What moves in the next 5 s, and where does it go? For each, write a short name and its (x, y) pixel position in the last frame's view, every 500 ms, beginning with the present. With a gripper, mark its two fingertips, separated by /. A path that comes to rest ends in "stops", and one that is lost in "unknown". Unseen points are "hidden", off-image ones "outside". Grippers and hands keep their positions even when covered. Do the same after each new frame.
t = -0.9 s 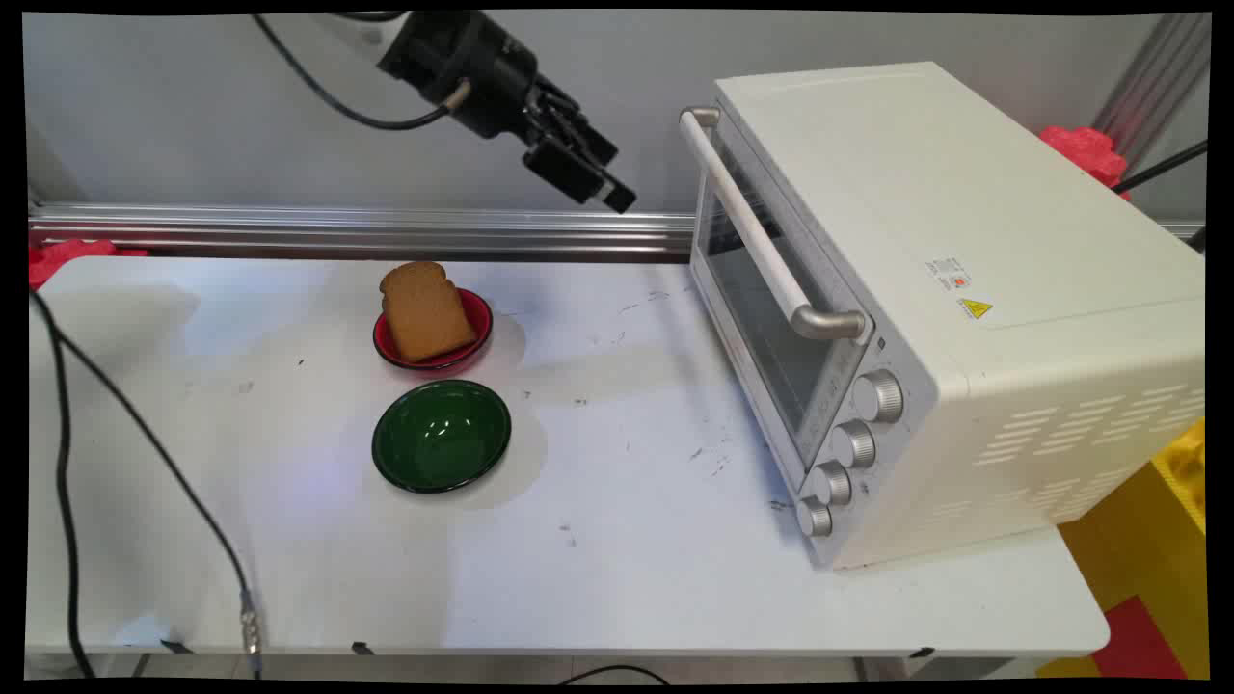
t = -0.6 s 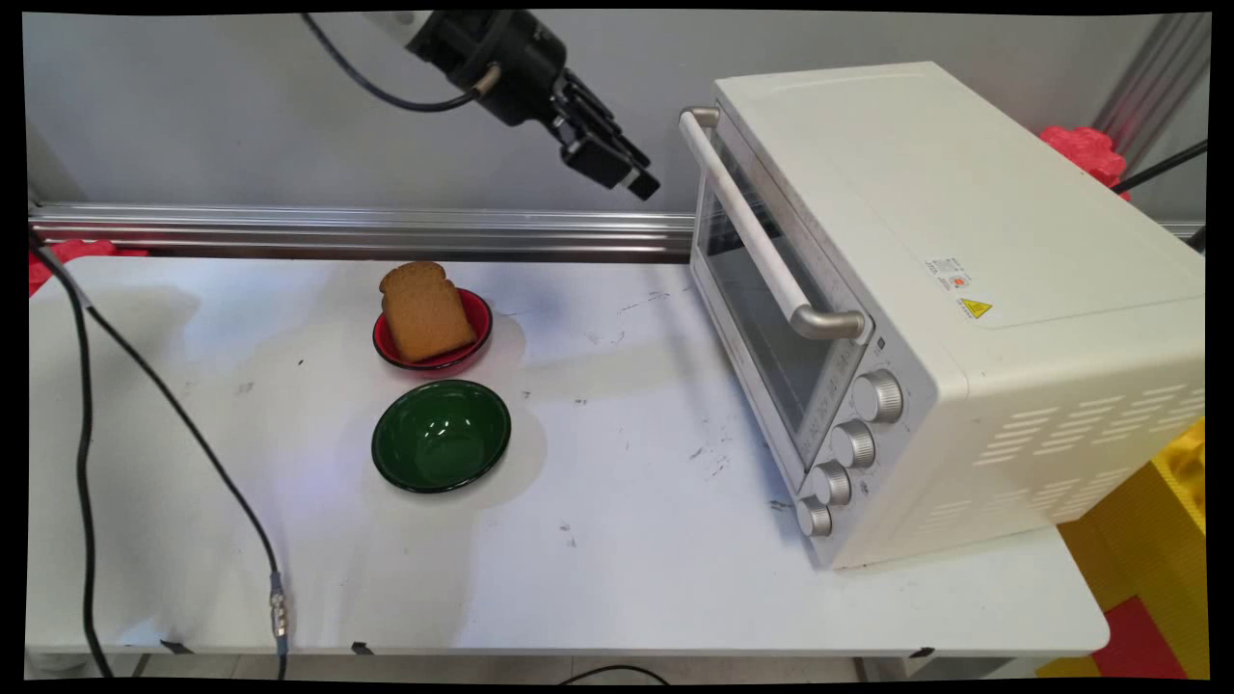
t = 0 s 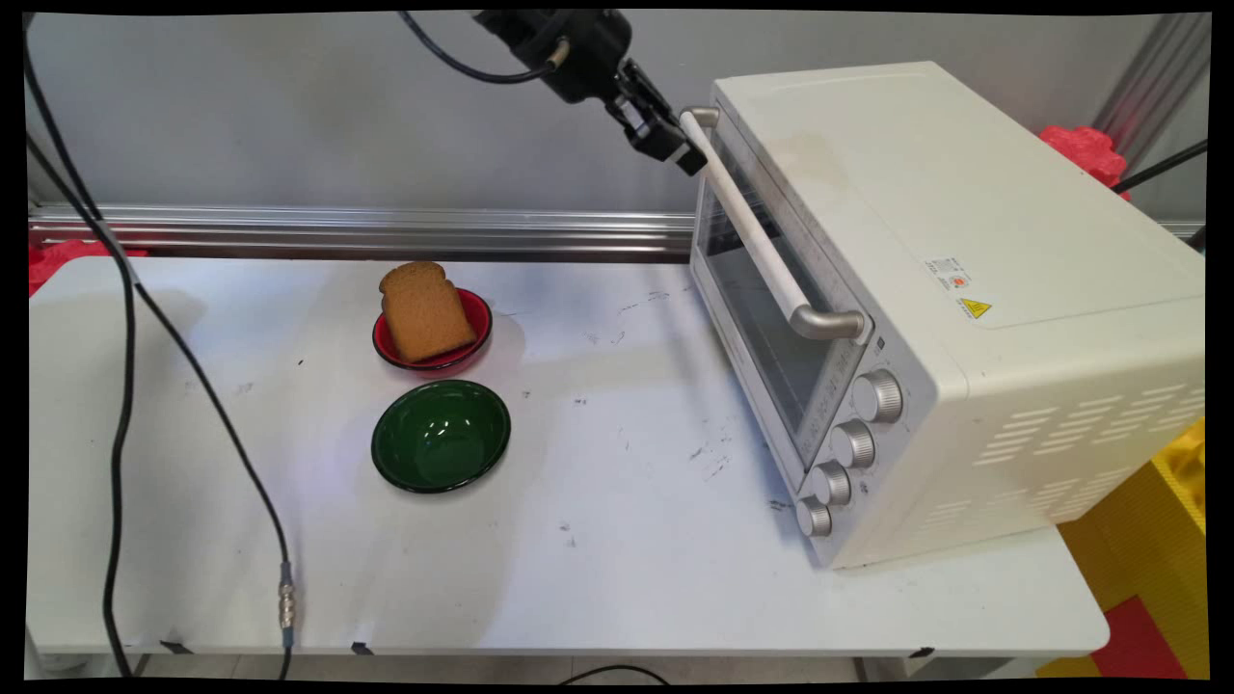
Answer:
toaster oven door: (767, 289) (767, 289) (767, 289) (767, 289) (767, 289) (767, 289) (762, 291) (744, 298) (715, 308) (699, 318) (683, 327)
black robot gripper: (692, 170)/(700, 162) (721, 165)/(727, 157) (742, 172)/(748, 164) (755, 178)/(761, 170) (761, 188)/(767, 180) (763, 199)/(769, 191) (756, 214)/(762, 206) (728, 237)/(734, 229) (683, 266)/(688, 258) (654, 286)/(658, 278) (626, 304)/(630, 297)

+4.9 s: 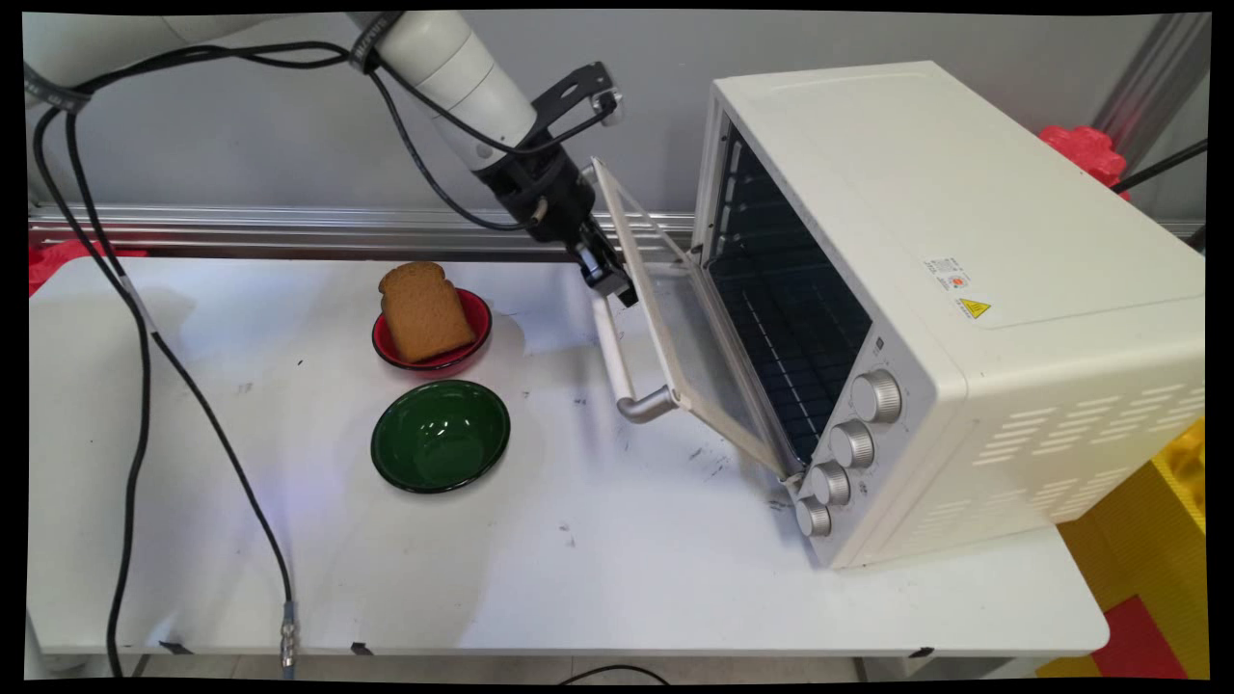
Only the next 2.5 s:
toaster oven door: (684, 326) (675, 332) (667, 337) (661, 341) stops
black robot gripper: (629, 303)/(632, 295) (612, 315)/(616, 307) (598, 325)/(602, 317) (590, 332)/(594, 324) (586, 338)/(590, 330) (584, 341)/(588, 334)

